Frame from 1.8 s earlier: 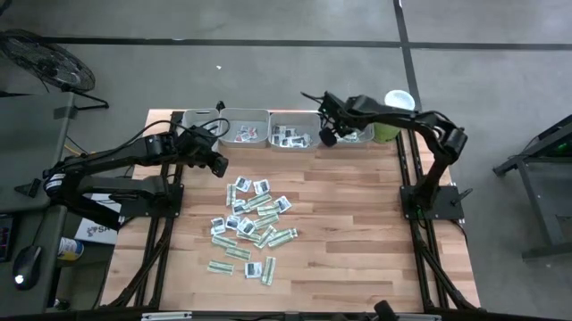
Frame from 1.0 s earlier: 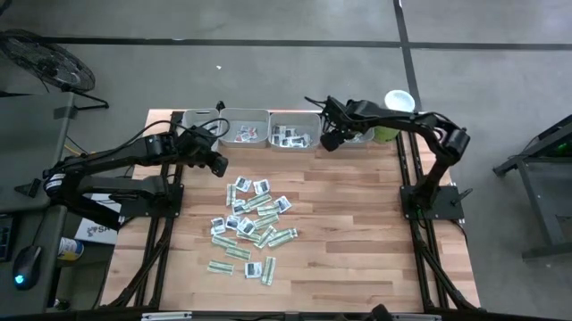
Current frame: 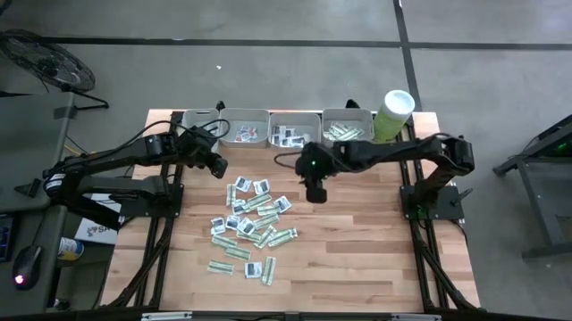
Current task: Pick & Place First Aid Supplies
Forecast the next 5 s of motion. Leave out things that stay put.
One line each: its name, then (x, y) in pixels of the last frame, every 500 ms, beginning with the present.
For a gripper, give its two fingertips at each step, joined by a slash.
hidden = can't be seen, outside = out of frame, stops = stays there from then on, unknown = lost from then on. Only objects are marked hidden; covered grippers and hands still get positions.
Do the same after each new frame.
robot's right gripper: (300, 183)/(300, 174) (291, 202)/(289, 191) (284, 205)/(289, 198) (281, 201)/(288, 195) (281, 201)/(288, 195) (278, 192)/(286, 185) (285, 199)/(293, 192) (281, 202)/(289, 197) (282, 207)/(290, 201) (288, 207)/(293, 202) (291, 206)/(292, 205)

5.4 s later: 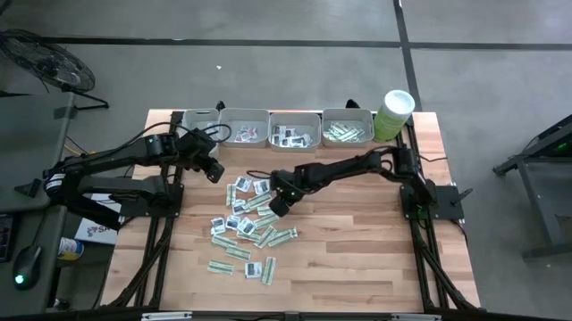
white square packet: hidden hidden (277, 169) (268, 149) (260, 133) (258, 134) (255, 136) (255, 136) (255, 135) (230, 126) (210, 127)
robot's left gripper: (217, 162)/(221, 166) (217, 162)/(222, 166) (232, 158)/(235, 162) (247, 144)/(249, 149) (250, 134)/(251, 139) (251, 132)/(252, 138) (252, 133)/(253, 138) (253, 136)/(253, 136) (252, 134)/(252, 134) (231, 122)/(231, 122) (203, 132)/(203, 132)
robot's right gripper: (286, 206)/(287, 206) (288, 191)/(288, 191) (281, 166)/(281, 166) (273, 142)/(273, 142) (267, 128)/(267, 128) (263, 127)/(263, 127) (259, 130)/(259, 130) (258, 132)/(258, 132) (258, 134)/(261, 128) (274, 122)/(282, 112) (281, 122)/(289, 113)

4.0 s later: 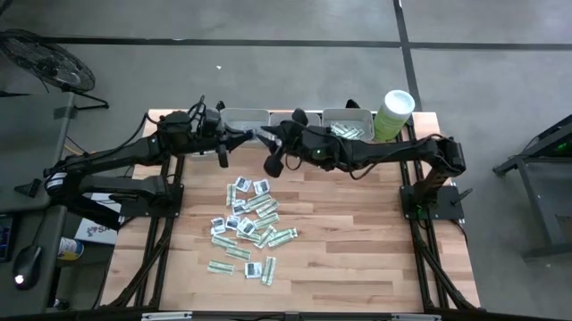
white square packet: (255, 135) (230, 126) (210, 127) (205, 128) hidden hidden hidden (212, 128) stops
robot's left gripper: (252, 134)/(252, 134) (231, 122)/(231, 122) (203, 132)/(203, 132) (200, 136)/(200, 136) (194, 136)/(194, 136) (191, 137)/(196, 137) (204, 132)/(210, 133) (215, 140)/(221, 143) (224, 154)/(228, 159) (236, 174)/(239, 179) (236, 176)/(239, 181)
robot's right gripper: (258, 134)/(261, 128) (274, 122)/(282, 112) (281, 122)/(289, 113) (282, 124)/(290, 114) (281, 126)/(289, 117) (281, 128)/(289, 118) (284, 139)/(291, 131) (287, 154)/(294, 147) (292, 191)/(300, 185) (297, 221)/(306, 216) (292, 231)/(301, 226)

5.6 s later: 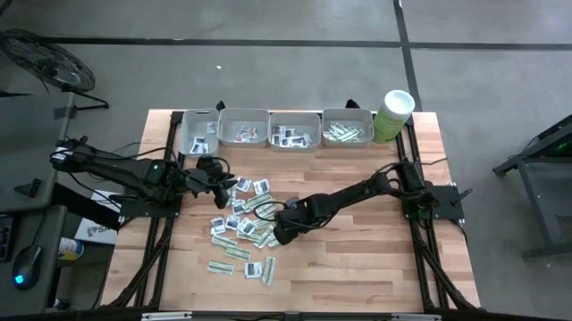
green wrapped bandage: (282, 236) (282, 235) (285, 231) hidden hidden hidden (352, 132) (354, 123) (351, 126) (347, 130) (345, 131)
green wrapped bandage: (282, 238) (282, 236) (285, 232) (287, 225) stops
robot's right gripper: (294, 236)/(303, 231) (301, 233)/(304, 230) (305, 227)/(305, 227) (307, 206)/(307, 206) (311, 190)/(312, 190) (332, 155)/(332, 155) (354, 125)/(354, 125) (358, 116)/(358, 116) (351, 121)/(351, 121) (348, 121)/(353, 119) (329, 139)/(334, 136)

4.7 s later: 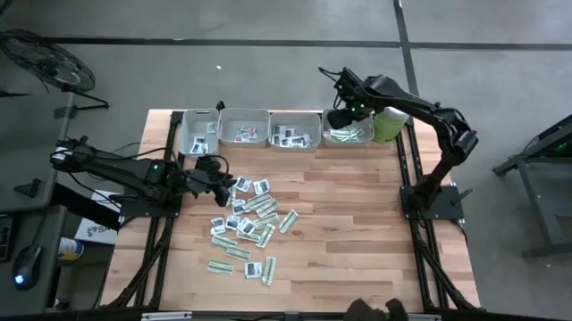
green wrapped bandage: (288, 222) (288, 222) (288, 222) (288, 222) hidden hidden hidden (313, 176) hidden (337, 126) (338, 128)
robot's right gripper: (345, 123)/(350, 120) (316, 154)/(321, 150) (293, 192)/(297, 186) (290, 214)/(295, 205) (291, 219)/(297, 210) (297, 219)/(300, 215) (303, 215)/(303, 215) (327, 179)/(327, 179) (340, 138)/(340, 138) (338, 115)/(338, 115) (343, 118)/(343, 118)

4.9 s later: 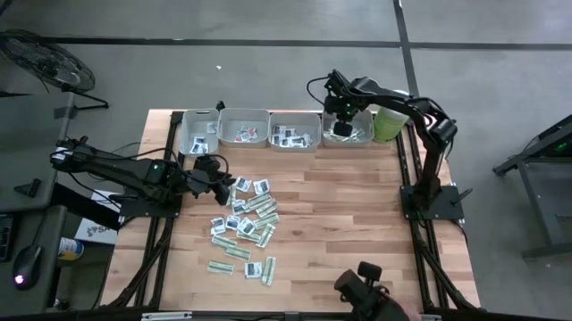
robot's left gripper: (232, 176)/(236, 180) (232, 174)/(236, 178) (232, 174)/(236, 178) (232, 175)/(236, 179) (233, 180)/(236, 185) (230, 185)/(232, 190) stops
robot's right gripper: (342, 117)/(342, 117) (344, 121)/(345, 119) (344, 122)/(348, 116) (320, 147)/(324, 142) (288, 175)/(293, 170) (278, 195)/(283, 191) (274, 202)/(279, 198) (275, 202)/(280, 198) (273, 205)/(278, 200) (272, 209)/(276, 206) (276, 208)/(276, 208)

